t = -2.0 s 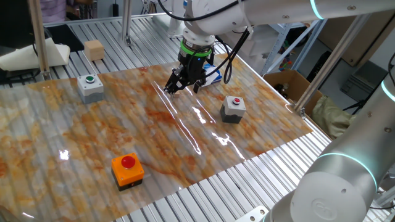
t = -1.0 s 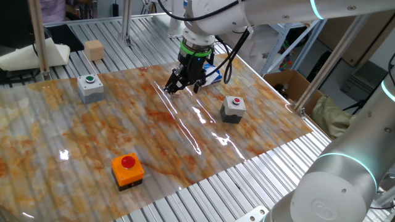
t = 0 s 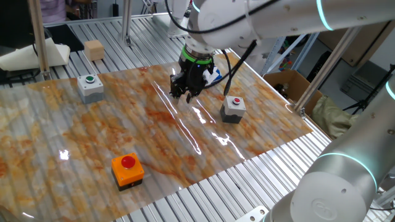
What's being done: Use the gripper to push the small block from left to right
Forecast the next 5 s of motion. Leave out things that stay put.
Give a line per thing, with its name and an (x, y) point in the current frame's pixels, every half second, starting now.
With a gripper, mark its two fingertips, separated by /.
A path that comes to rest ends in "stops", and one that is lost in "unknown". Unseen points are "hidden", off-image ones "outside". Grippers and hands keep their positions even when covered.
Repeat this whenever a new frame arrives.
gripper: (175, 103)/(188, 102) (180, 105)/(182, 105) (185, 105)/(185, 105) (191, 103)/(191, 103) (190, 93)/(190, 93) (190, 87)/(190, 87) (191, 89)/(191, 89) stops

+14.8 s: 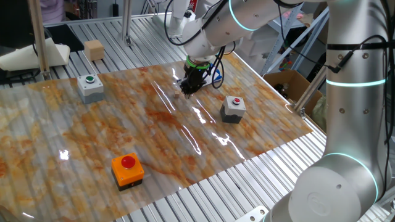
small wooden block: (177, 94) (177, 94) (177, 94) (177, 94) (177, 94) (177, 94) (176, 94) (175, 94) (171, 94) (166, 95) (162, 95)
gripper: (187, 98)/(187, 98) (188, 95)/(188, 95) (187, 93)/(187, 93) (186, 94)/(186, 94) (185, 94)/(185, 94) (183, 95)/(183, 95) (180, 96)/(180, 96) (178, 95)/(178, 95) (174, 95)/(174, 95) (171, 95)/(171, 95) (166, 95)/(166, 95)

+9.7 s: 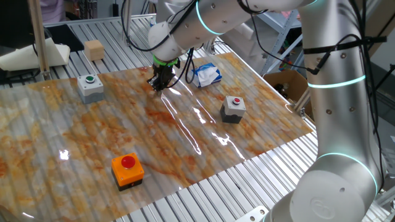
small wooden block: (156, 95) (153, 95) (151, 96) (149, 96) (148, 96) (148, 96) (148, 96) (148, 96) (144, 98) (139, 99) (135, 100)
gripper: (158, 94)/(158, 94) (156, 94)/(156, 94) (154, 97)/(154, 97) (151, 100)/(151, 100) (146, 102)/(146, 102) (146, 101)/(146, 101) (151, 101)/(151, 101) (150, 98)/(150, 98) (147, 100)/(147, 100) (141, 100)/(141, 100) (137, 102)/(137, 102)

